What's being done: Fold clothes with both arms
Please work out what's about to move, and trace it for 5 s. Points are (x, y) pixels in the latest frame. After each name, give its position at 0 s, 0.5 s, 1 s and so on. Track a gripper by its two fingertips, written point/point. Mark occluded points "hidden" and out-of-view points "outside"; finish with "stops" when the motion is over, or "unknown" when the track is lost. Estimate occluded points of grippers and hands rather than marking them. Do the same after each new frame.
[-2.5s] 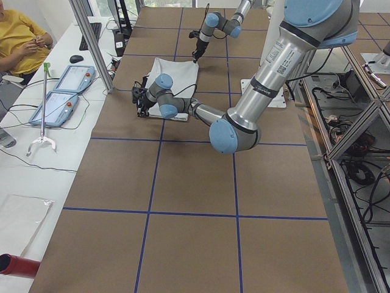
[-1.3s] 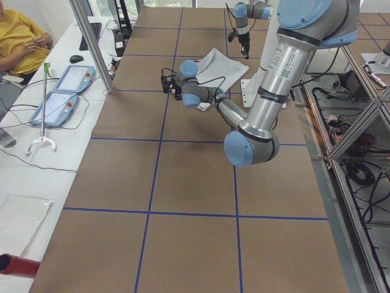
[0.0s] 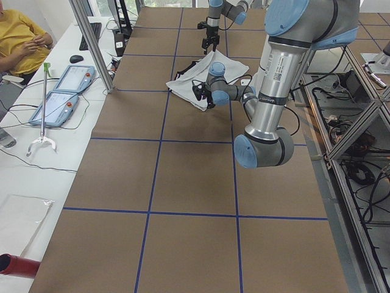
white shirt with black trim: (208, 79) (208, 78) (205, 79) (199, 83) (189, 88) (178, 93) stops
robot's left gripper: (208, 109)/(205, 101) (206, 110)/(204, 106) (200, 108)/(199, 108) (180, 108)/(180, 108) (151, 106)/(151, 106) (137, 105)/(137, 104) (139, 105)/(138, 97) (139, 104)/(139, 96) (141, 105)/(140, 97) stops
robot's right gripper: (206, 56)/(214, 53) (205, 56)/(213, 53) (205, 56)/(213, 53) (205, 56)/(213, 53) (203, 56)/(211, 53) (202, 59)/(210, 56) (203, 70)/(211, 67) (210, 76)/(215, 71) (212, 77)/(212, 74) stops

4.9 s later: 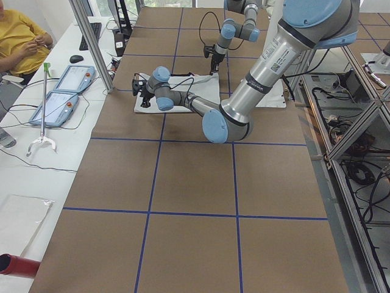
robot's left gripper: (142, 106)/(142, 97) (143, 105)/(142, 97) (143, 105)/(142, 96) (143, 105)/(142, 96) (143, 105)/(143, 96) (143, 105)/(143, 96) (149, 103)/(148, 93) (172, 95)/(169, 85) (184, 94)/(181, 83) stops
robot's right gripper: (212, 76)/(212, 76) (211, 72)/(211, 72) (213, 71)/(213, 71) (213, 73)/(214, 69) (212, 73)/(217, 68) (211, 74)/(219, 71) (210, 77)/(220, 74) (209, 77)/(219, 75) (209, 79)/(219, 77) (209, 80)/(218, 78) (211, 80)/(214, 80)

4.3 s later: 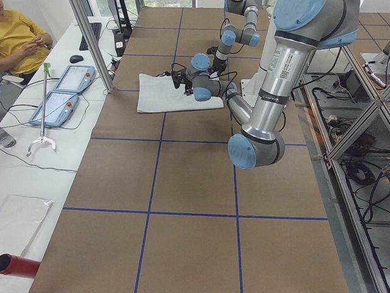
white shirt with black trim: (180, 92) (180, 92) (181, 92) (182, 92) (184, 92) (184, 92) (185, 91) (188, 90) (193, 89) (200, 88) (198, 88)
robot's left gripper: (185, 93)/(182, 83) (185, 93)/(182, 82) (187, 94)/(184, 83) (204, 98)/(199, 89) (223, 106)/(217, 97) (229, 110)/(223, 102) (226, 106)/(225, 105) (228, 99)/(227, 99) (237, 90)/(237, 90) (244, 80)/(244, 80) (234, 74)/(234, 74)
robot's right gripper: (209, 80)/(218, 77) (209, 80)/(216, 79) (213, 80)/(214, 80) (214, 79)/(215, 79) (217, 79)/(218, 79) (217, 79)/(218, 79) (217, 79)/(218, 78) (222, 78)/(223, 77) (231, 74)/(232, 73) (236, 67)/(237, 66) (224, 60)/(225, 60)

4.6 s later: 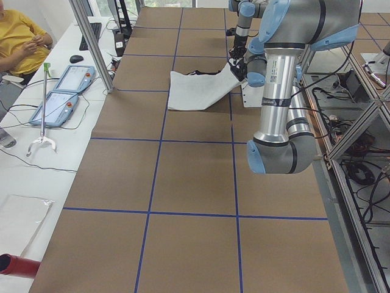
white shirt with black trim: (201, 88) (198, 88) (194, 89) (191, 89) (190, 90) (188, 91) stops
robot's left gripper: (244, 78)/(244, 78) (229, 74)/(229, 74) (207, 78)/(207, 77) (187, 85)/(187, 84) (170, 93)/(170, 91) (159, 101)/(157, 90) (158, 101)/(157, 91) (168, 102)/(166, 94) (181, 103)/(180, 98) (185, 104)/(184, 100) (181, 101)/(181, 101)
robot's right gripper: (236, 65)/(237, 65) (221, 60)/(222, 60) (204, 62)/(205, 62) (193, 67)/(194, 67) (178, 71)/(180, 70) (158, 67)/(165, 64) (155, 62)/(163, 58) (157, 59)/(164, 55) (156, 57)/(164, 53) stops

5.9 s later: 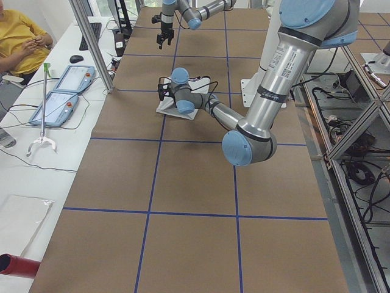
robot's left gripper: (176, 104)/(175, 103) (177, 111)/(176, 100) (178, 112)/(177, 101) (184, 111)/(183, 101) (187, 112)/(186, 102) (188, 109)/(188, 109) (199, 109)/(199, 108) (208, 102)/(207, 100) (206, 106)/(204, 92) (197, 107)/(199, 93) (190, 97)/(190, 93)
robot's right gripper: (162, 50)/(170, 46) (163, 49)/(171, 45) (166, 46)/(174, 43) (167, 46)/(174, 43) (167, 46)/(174, 43) (167, 46)/(174, 42) (167, 46)/(175, 43) (167, 46)/(175, 43) (170, 43)/(177, 40) (174, 42)/(182, 38) (176, 42)/(182, 38)

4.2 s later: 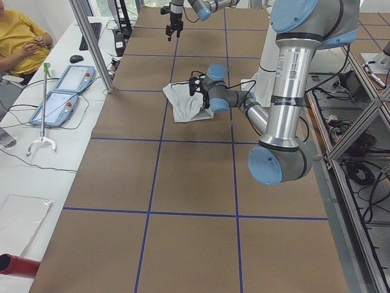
robot's left gripper: (202, 106)/(202, 91) (195, 105)/(197, 92) (190, 96)/(190, 95) (197, 103)/(197, 103) (206, 110)/(206, 110) (215, 112)/(215, 112) (219, 113)/(219, 113) (202, 116)/(202, 116) (179, 132)/(180, 130) (160, 155)/(167, 147) (151, 171)/(164, 156)
robot's right gripper: (172, 42)/(179, 39) (175, 42)/(182, 38) (176, 42)/(183, 38) (176, 42)/(183, 38) (176, 42)/(183, 38) (176, 42)/(183, 38) (176, 42)/(183, 38) (176, 37)/(181, 33) (179, 23)/(181, 17) (185, 11)/(185, 5) (190, 10)/(190, 5)

